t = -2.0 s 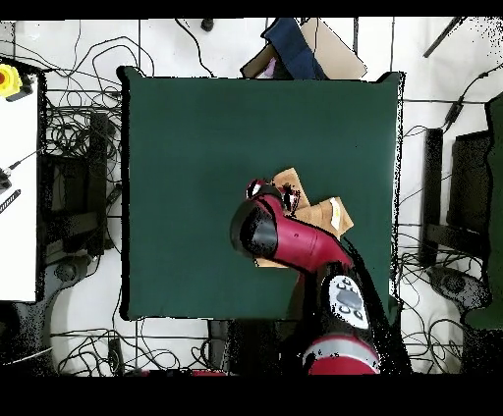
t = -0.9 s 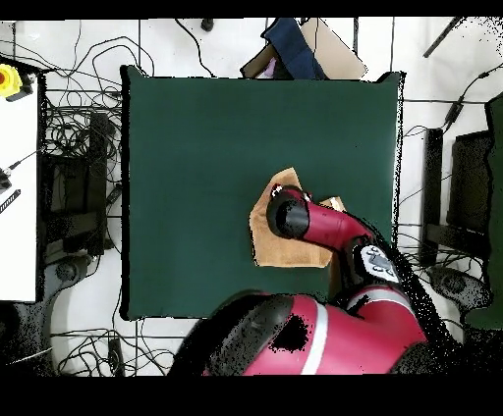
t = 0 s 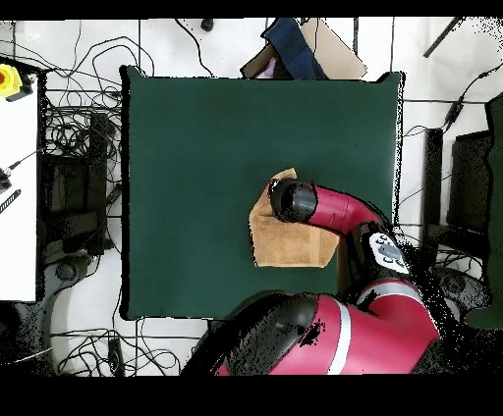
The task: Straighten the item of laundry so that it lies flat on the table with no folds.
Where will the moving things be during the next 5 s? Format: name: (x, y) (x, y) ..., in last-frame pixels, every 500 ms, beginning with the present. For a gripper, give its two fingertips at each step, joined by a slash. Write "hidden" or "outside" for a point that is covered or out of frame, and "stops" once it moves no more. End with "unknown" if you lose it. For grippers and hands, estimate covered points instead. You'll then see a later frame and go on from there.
tan towel: (296, 225) (284, 219) (258, 209) (235, 207) (251, 211) (274, 226) (281, 231) (273, 228) (246, 227) (229, 227) (239, 228)
robot gripper: (283, 192)/(288, 194) (263, 192)/(268, 193) (222, 195)/(227, 195) (196, 205)/(201, 205) (245, 224)/(250, 225) (290, 245)/(294, 247) (292, 251)/(297, 253) (260, 246)/(264, 247) (209, 240)/(213, 240) (201, 241)/(206, 242) (253, 261)/(259, 262)

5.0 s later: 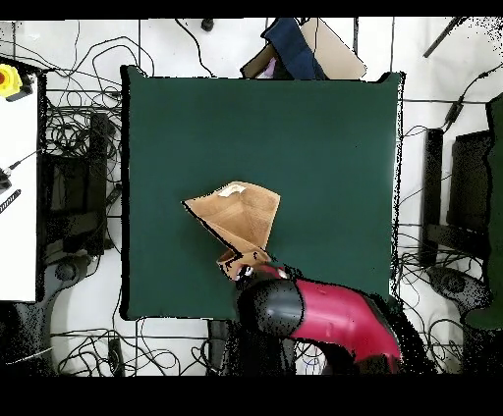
tan towel: (239, 228) (245, 233) (248, 233) (248, 232) (248, 232) (249, 233) (251, 234) (254, 235) (255, 235) (242, 231) (237, 230)
robot gripper: (253, 261)/(259, 262) (257, 273)/(276, 277) (223, 273)/(244, 274) (186, 267)/(207, 266) (207, 253)/(227, 254) (235, 252)/(254, 254) (253, 255)/(271, 260) (268, 256)/(284, 264) (276, 258)/(288, 264) (268, 251)/(274, 254) (258, 246)/(263, 248)

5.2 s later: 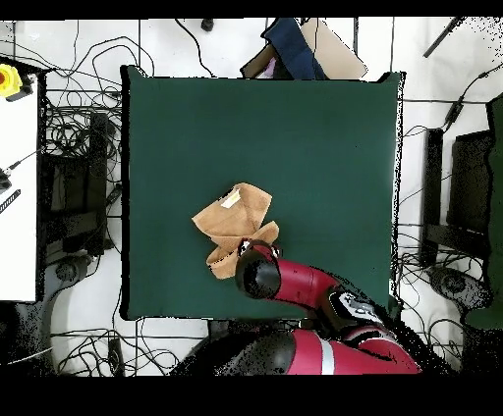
tan towel: (236, 229) (234, 229) (234, 228) (232, 226) (225, 226) (208, 242) (188, 268) (232, 254) (304, 235) (343, 231) (331, 223)
robot gripper: (255, 245)/(259, 247) (250, 242)/(255, 243) (248, 239)/(253, 241) (238, 236)/(243, 238) (212, 237)/(217, 239) (185, 253)/(190, 255) (173, 273)/(178, 275) (229, 254)/(234, 257) (310, 230)/(315, 234) (349, 226)/(354, 229) (334, 214)/(338, 217)

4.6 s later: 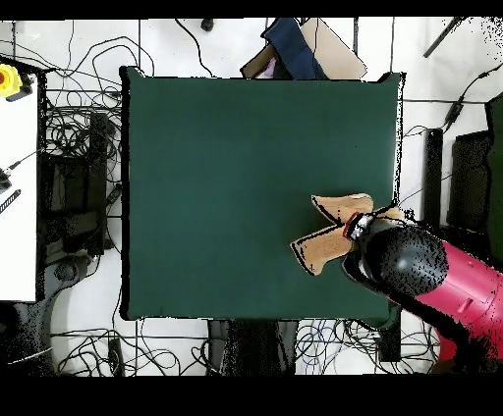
tan towel: (345, 231) (328, 221) (324, 213) (305, 220) (280, 224) (248, 227) (235, 226) stops
robot gripper: (354, 227)/(358, 230) (329, 210)/(333, 213) (284, 199)/(289, 201) (251, 214)/(256, 216) (224, 224)/(229, 226) (197, 228)/(203, 231) (196, 223)/(211, 229) (232, 205)/(252, 213) (275, 188)/(295, 197) (296, 184)/(315, 193) (277, 198)/(296, 206)

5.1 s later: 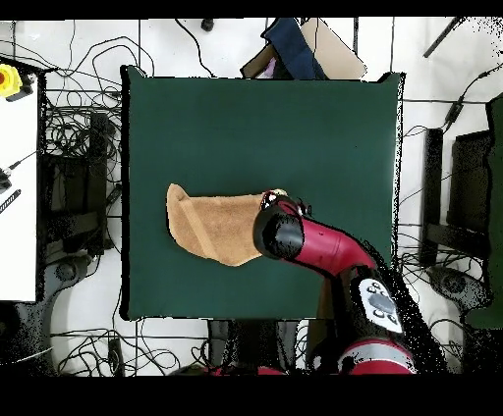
tan towel: (232, 224) (232, 224) (232, 225) (232, 225) (236, 229) (255, 244) (273, 259) stops
robot gripper: (272, 201)/(291, 209) (263, 206)/(281, 213) (266, 217)/(283, 225) (268, 220)/(283, 227) (276, 230)/(281, 232) (296, 258)/(300, 260) (309, 276)/(315, 279) (311, 277)/(322, 283) (309, 273)/(325, 281) (295, 260)/(311, 269) (267, 244)/(284, 251)

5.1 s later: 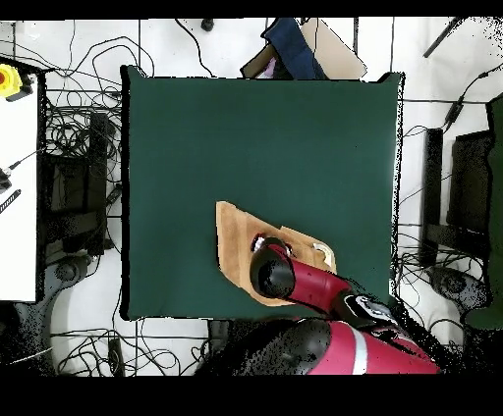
tan towel: (273, 259) (269, 260) (269, 258) (268, 258) (268, 259) (268, 259) (265, 261) (263, 261) (257, 260) (234, 256) (209, 254)
robot gripper: (261, 240)/(278, 247) (248, 243)/(266, 250) (242, 252)/(259, 259) (238, 259)/(254, 265) (240, 260)/(252, 265) (242, 262)/(247, 264) (238, 261)/(243, 264) (235, 260)/(239, 263) (230, 259)/(233, 262) (208, 257)/(212, 260) (186, 256)/(189, 259)

